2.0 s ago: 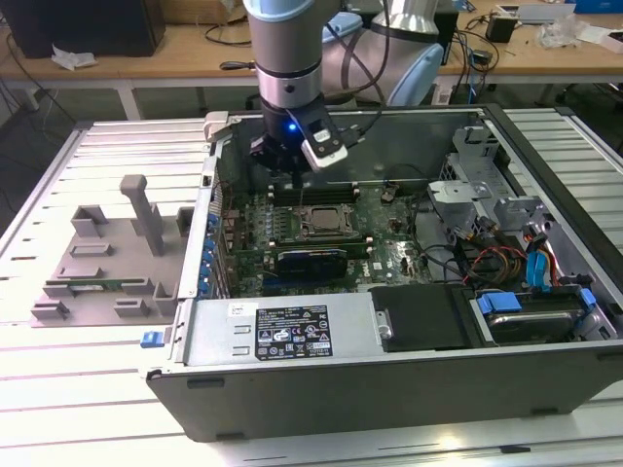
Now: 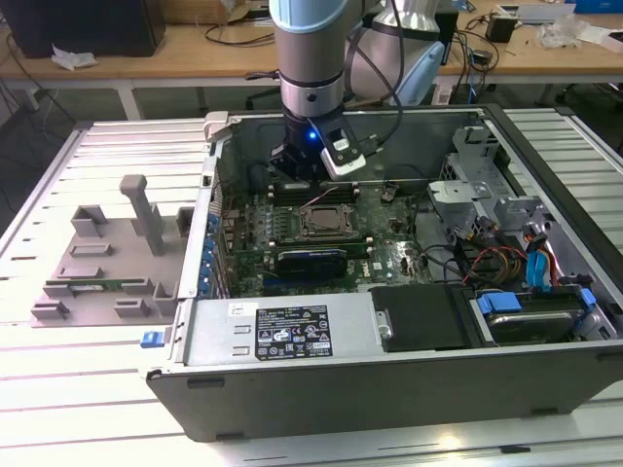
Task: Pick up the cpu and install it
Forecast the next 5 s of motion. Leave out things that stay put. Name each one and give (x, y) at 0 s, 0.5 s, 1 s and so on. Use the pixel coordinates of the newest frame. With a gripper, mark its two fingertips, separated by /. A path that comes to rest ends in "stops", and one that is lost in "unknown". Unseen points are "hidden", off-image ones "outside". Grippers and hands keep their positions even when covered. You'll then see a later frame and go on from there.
gripper: (314, 197)/(313, 197) (315, 198)/(315, 198) (316, 199)/(315, 199) (317, 201)/(316, 201) (320, 202)/(320, 202) (325, 202)/(324, 202) stops

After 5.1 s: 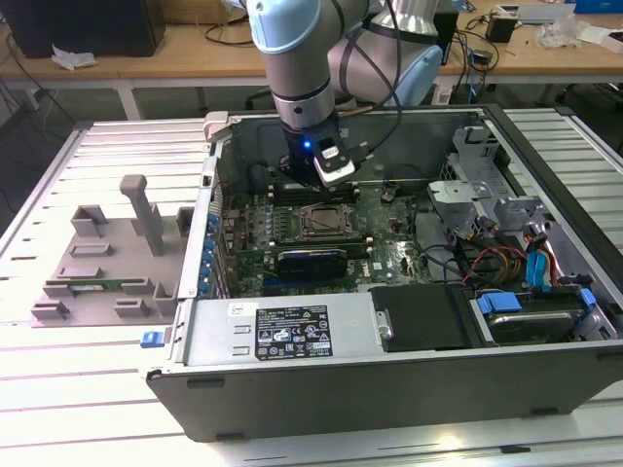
gripper: (326, 202)/(326, 202) (323, 202)/(323, 202) (323, 202)/(323, 202) (323, 204)/(323, 204) (326, 205)/(326, 205) (329, 205)/(328, 205) (329, 206)/(328, 206) (329, 207)/(329, 207) (329, 205)/(329, 205) (330, 206)/(330, 206) (331, 214)/(331, 214)

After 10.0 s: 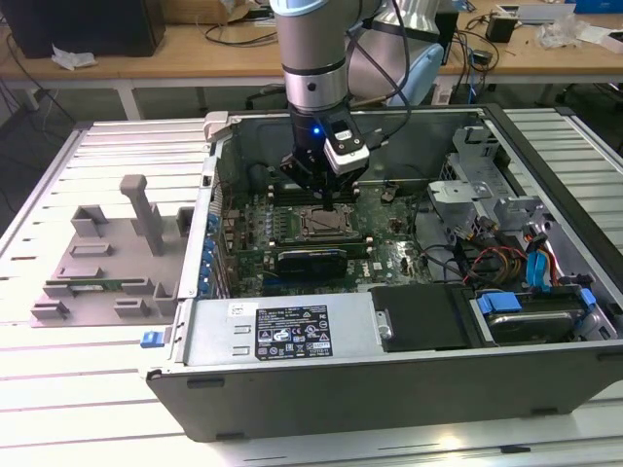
gripper: (328, 212)/(327, 212) (328, 215)/(328, 215) (329, 219)/(328, 219) (330, 223)/(329, 223) (330, 219)/(330, 219) (330, 222)/(330, 222) (330, 223)/(330, 223) (330, 224)/(329, 224) (325, 225)/(325, 225) (325, 227)/(325, 227) (320, 232)/(320, 232)

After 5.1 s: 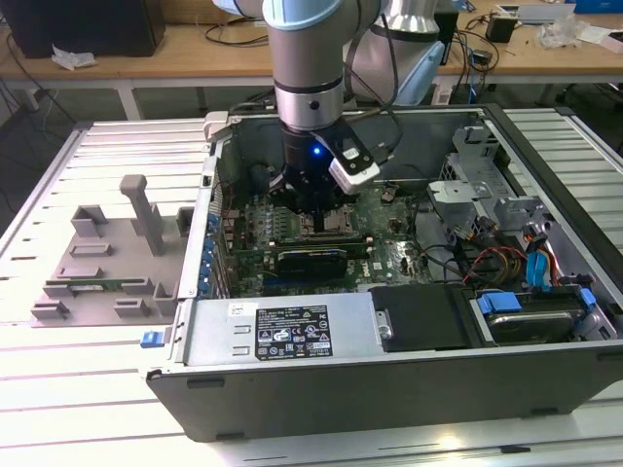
gripper: (318, 233)/(318, 233) (315, 235)/(315, 235) (311, 238)/(311, 238) (311, 239)/(310, 239) (310, 242)/(309, 242) (308, 240)/(308, 240) (306, 241)/(306, 241) (304, 242)/(304, 242) (301, 239)/(301, 239) stops

